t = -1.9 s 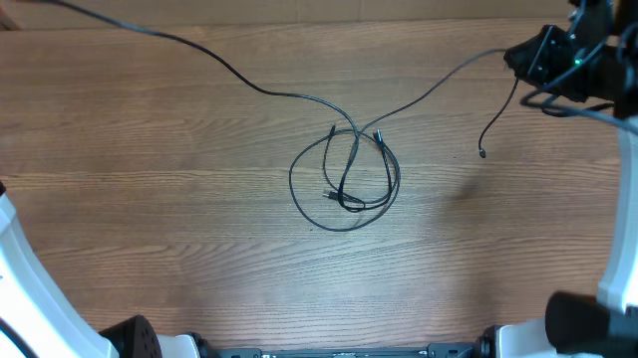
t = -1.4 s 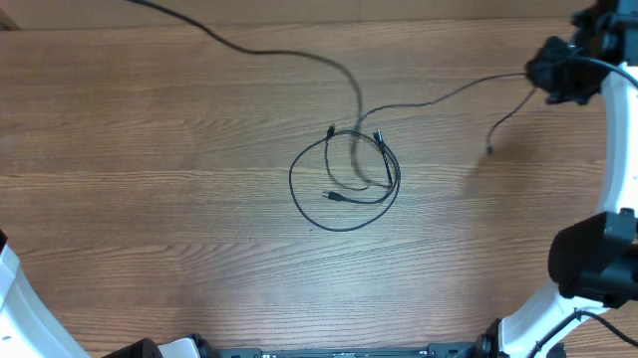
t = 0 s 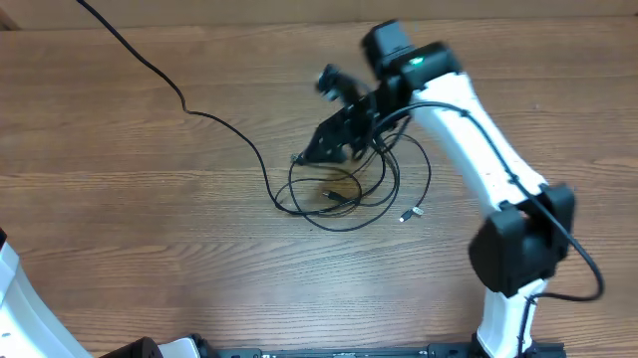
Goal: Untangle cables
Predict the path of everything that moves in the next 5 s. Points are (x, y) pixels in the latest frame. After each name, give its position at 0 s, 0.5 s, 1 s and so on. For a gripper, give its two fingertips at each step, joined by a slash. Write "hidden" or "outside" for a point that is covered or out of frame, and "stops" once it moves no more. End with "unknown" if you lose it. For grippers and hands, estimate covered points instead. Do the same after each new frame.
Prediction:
long thick black cable: (234, 137) (236, 139) (238, 141) (239, 139) (236, 127) (257, 114) (313, 99) (313, 104) (307, 104) (291, 95) (271, 89)
thin black cable with white tag: (379, 167) (376, 168) (373, 169) (371, 169) (368, 167) (372, 162) (384, 153) (374, 159) (369, 157) (356, 153) (346, 154)
robot's left gripper: outside outside outside outside outside (59, 48)/(64, 41) (176, 49)/(190, 48) (289, 48)/(296, 61) (330, 43)/(338, 58) (316, 40)/(317, 40) (253, 18)/(253, 18)
robot's right gripper: (309, 157)/(331, 138) (248, 166)/(267, 141) (251, 163)/(268, 148) (246, 178)/(264, 162) (258, 165)/(258, 165) (325, 55)/(325, 55) (364, 46)/(364, 46) (337, 16)/(337, 16) (304, 16)/(304, 16) (319, 15)/(362, 40) (316, 79)/(358, 95)

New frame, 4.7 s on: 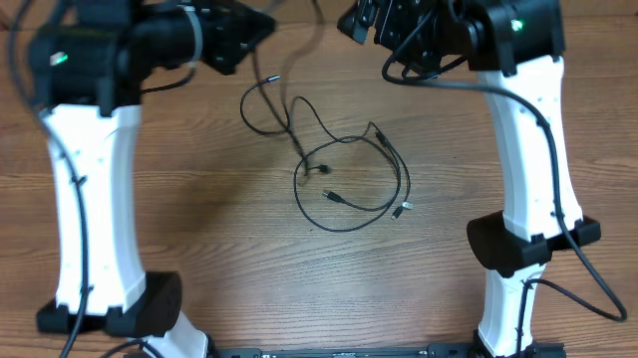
long thick black cable: (282, 89) (264, 89) (249, 90) (222, 85) (141, 80) (39, 134) (49, 159) (59, 184) (61, 189) stops
thin black cable with white tag: (349, 150) (344, 157) (341, 162) (351, 153) (378, 135) (405, 147) stops
robot's left gripper: (272, 24)/(272, 24) (243, 18)/(243, 18) (228, 22)/(228, 22) (225, 12)/(225, 12) outside outside outside outside/(7, 98) (63, 110)/(106, 70) (199, 88)/(253, 75) (280, 99)/(330, 97)
robot's right gripper: (343, 33)/(391, 57) (306, 86)/(346, 99) (302, 130)/(325, 106) (280, 161)/(284, 152) (423, 98)/(423, 98) (409, 93)/(456, 104) (406, 93)/(453, 106) (400, 90)/(445, 104) (417, 72)/(469, 86) (473, 73)/(525, 94) (473, 74)/(525, 94)

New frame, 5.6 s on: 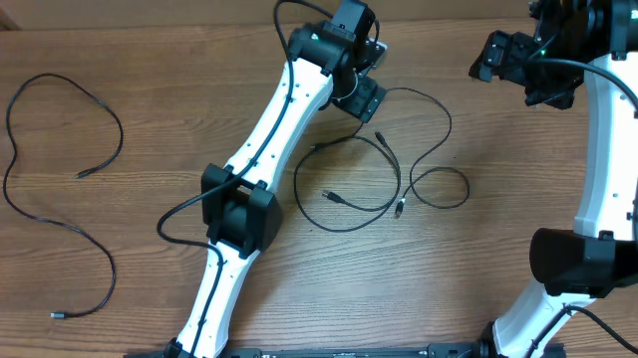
thin black cable with white tag: (408, 149) (408, 149) (407, 148) (382, 135) (275, 103) (204, 139) (133, 174) (113, 192) (122, 196) (122, 196) (110, 184)
robot's left gripper: (338, 92)/(373, 110) (376, 84)/(399, 102) (384, 96)/(394, 105) (351, 44)/(351, 44) (126, 33)/(126, 33) outside outside outside (27, 148)/(68, 105) (96, 179)/(118, 155) (107, 180)/(119, 167)
robot's right gripper: (473, 73)/(525, 92) (473, 74)/(525, 92) (473, 75)/(525, 94) (473, 72)/(525, 90) (466, 68)/(516, 87) (421, 78)/(471, 87) (418, 79)/(468, 88) (418, 83)/(468, 92) stops

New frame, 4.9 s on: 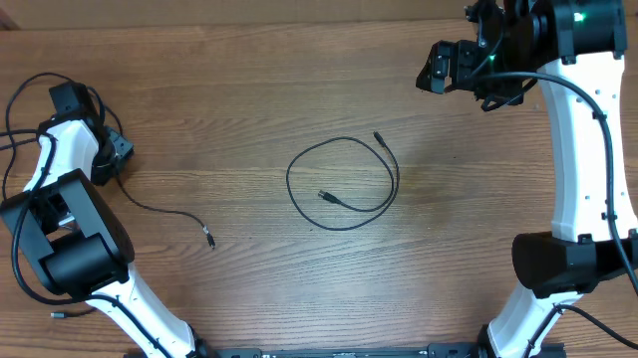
thin black cable with white tag: (122, 196) (79, 152) (43, 123) (55, 184) (55, 202) stops
short black USB cable: (347, 183) (347, 183) (347, 183) (347, 183) (347, 183) (347, 183) (347, 183) (347, 183) (317, 163) (262, 124) (91, 151)
robot's left gripper: (105, 176)/(119, 161) (115, 182)/(116, 182) outside outside (96, 88)/(143, 60) (275, 115)/(320, 110) (273, 175)/(300, 172) (279, 190)/(294, 188) (286, 182)/(286, 182) (219, 80)/(219, 80) outside
robot's right gripper: (420, 84)/(472, 93) (420, 83)/(472, 92) (420, 82)/(471, 91) (420, 83)/(471, 92) (420, 81)/(471, 90) (433, 77)/(484, 88) stops

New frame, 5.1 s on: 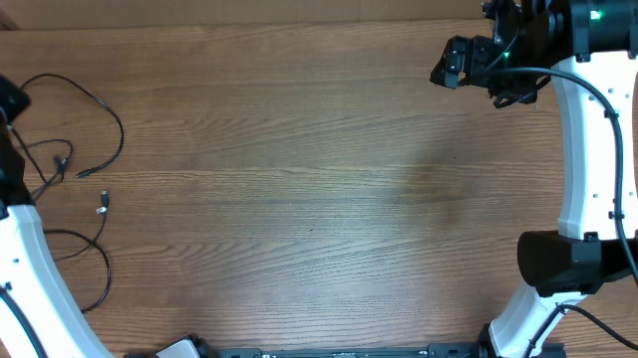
short black USB cable: (35, 164) (80, 199) stops
robot's left gripper: outside (52, 139)/(77, 118) (91, 139)/(125, 119) (151, 178)/(193, 168) (152, 193)/(209, 177) (156, 205)/(212, 188) stops
robot's right gripper: (434, 79)/(486, 89) (434, 81)/(486, 92) (433, 76)/(484, 86) (463, 76)/(524, 81) (481, 104)/(551, 106) (458, 154)/(516, 158) (439, 141)/(492, 146) (450, 109)/(505, 114) (489, 110)/(547, 112) (475, 181)/(527, 181) (466, 197)/(514, 200)

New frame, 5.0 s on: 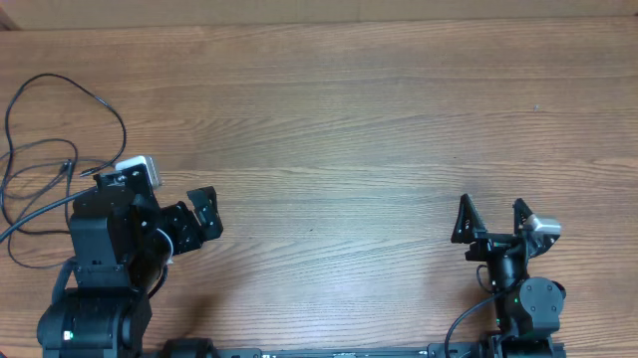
robot's left gripper: (157, 208)/(212, 191) (157, 208)/(212, 191) (157, 208)/(212, 191) (155, 210)/(210, 194) (159, 192)/(212, 185) (149, 208)/(202, 200) (156, 205)/(207, 198) (161, 215)/(210, 205) stops

